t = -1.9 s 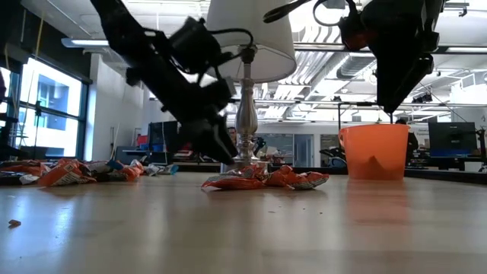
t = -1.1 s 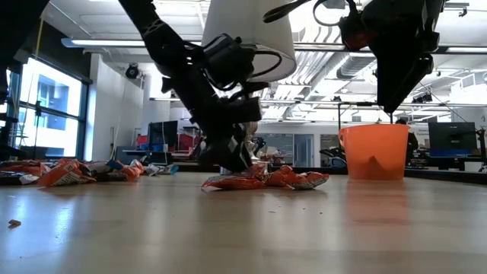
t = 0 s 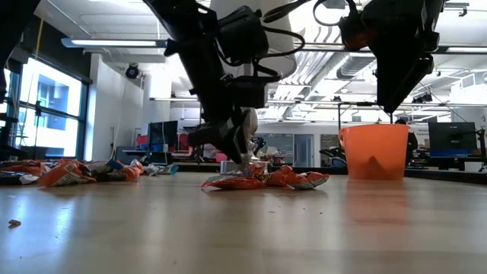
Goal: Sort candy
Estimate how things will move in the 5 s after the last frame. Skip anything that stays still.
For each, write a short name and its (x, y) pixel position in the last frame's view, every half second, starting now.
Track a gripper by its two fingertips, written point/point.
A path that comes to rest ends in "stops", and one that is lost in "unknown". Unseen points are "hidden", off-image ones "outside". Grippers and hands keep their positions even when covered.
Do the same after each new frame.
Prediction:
orange wrapped candy: (242, 173) (242, 173) (242, 173) (245, 173) (217, 171) (191, 171) (183, 175) stops
robot's left gripper: (242, 150)/(238, 159) (242, 154)/(239, 161) (242, 163)/(240, 166) (244, 190)/(244, 194) (238, 164)/(238, 164) (158, 101)/(154, 100) (207, 120)/(207, 122) (194, 172)/(195, 174) (197, 163)/(198, 164) (176, 158)/(178, 161) (184, 158)/(191, 162)
robot's right gripper: (382, 106)/(388, 112) (382, 106)/(388, 112) (380, 106)/(386, 112) (380, 106)/(385, 112) (374, 106)/(381, 111) (370, 106)/(377, 111) (382, 108)/(384, 112) (402, 114)/(398, 115) (394, 112)/(391, 114) (390, 111)/(387, 113) (390, 111)/(387, 113)

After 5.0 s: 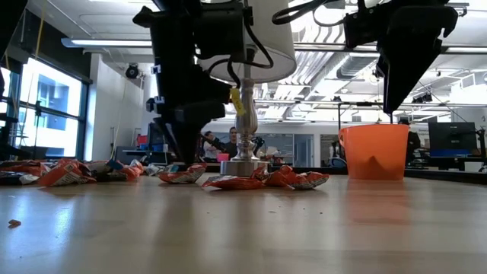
orange wrapped candy: (182, 175) (194, 170) (193, 171) (168, 113) hidden hidden hidden hidden hidden hidden hidden
robot's left gripper: (184, 158)/(191, 162) (190, 178)/(200, 184) (194, 181)/(195, 182) (171, 114)/(173, 115) outside outside (148, 52)/(158, 44) (221, 144)/(232, 148) (233, 160)/(246, 165) (227, 174)/(240, 180) (225, 183)/(238, 190)
robot's right gripper: (390, 111)/(387, 113) (388, 110)/(385, 112) (386, 109)/(384, 112) (384, 108)/(381, 112) stops

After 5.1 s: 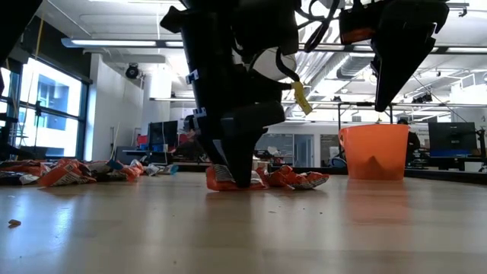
orange wrapped candy: (235, 178) (231, 178) (206, 151) (182, 123) hidden hidden hidden hidden hidden hidden hidden
robot's left gripper: (224, 183)/(237, 190) (223, 184)/(234, 190) (216, 182)/(220, 185) (176, 94)/(181, 93) outside outside outside outside (172, 47)/(178, 37) (226, 118)/(223, 129) (262, 136)/(261, 150)
robot's right gripper: (380, 107)/(378, 111) (380, 107)/(378, 111) (380, 107)/(378, 111) (379, 107)/(378, 111) (377, 106)/(376, 110) (376, 105)/(375, 110) (376, 105)/(375, 110) (375, 105)/(373, 109) stops

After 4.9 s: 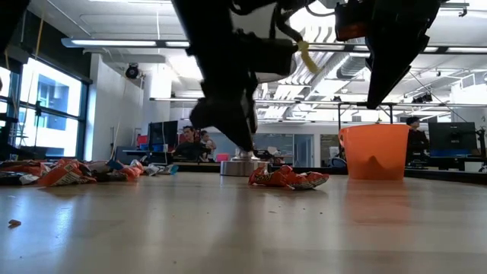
orange wrapped candy: (272, 177) (272, 177) (270, 176) (267, 175) (266, 175) (249, 172) (222, 146) (190, 127) (150, 107) (64, 22) hidden
robot's left gripper: (254, 132)/(253, 147) (272, 145)/(272, 156) (275, 167)/(276, 177) (274, 175)/(276, 184) (270, 178)/(272, 182) (257, 173)/(258, 176) (233, 144)/(234, 147) (200, 133)/(200, 136) (164, 109)/(164, 113) (96, 38)/(97, 36) outside

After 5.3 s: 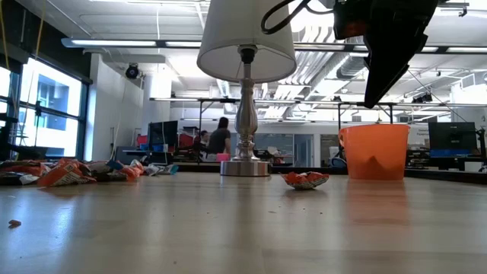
robot's left gripper: outside outside outside outside outside outside (197, 42)/(207, 39) (276, 96)/(287, 91) (298, 158)/(311, 156) (294, 161)/(311, 158) (296, 178)/(314, 177)
robot's right gripper: (368, 101)/(368, 107) (368, 101)/(367, 107) (367, 101)/(367, 107) (353, 97)/(354, 103) (361, 41)/(356, 46) (373, 37)/(365, 49) (366, 66)/(362, 77) stops

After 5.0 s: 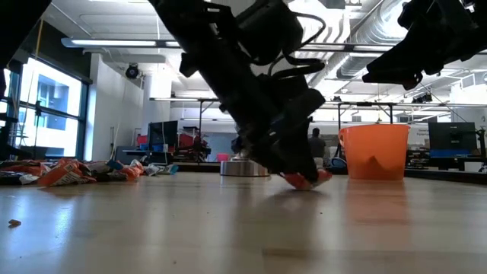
orange wrapped candy: (306, 180) (310, 179) (310, 171) (260, 96) (52, 27) hidden hidden hidden hidden hidden hidden
robot's left gripper: (296, 178)/(314, 177) (303, 185)/(313, 185) (311, 178)/(313, 178) (254, 99)/(257, 98) (47, 33)/(49, 29) outside outside (13, 54)/(20, 55) (33, 114)/(36, 119) (17, 149)/(16, 155) (16, 178)/(17, 184)

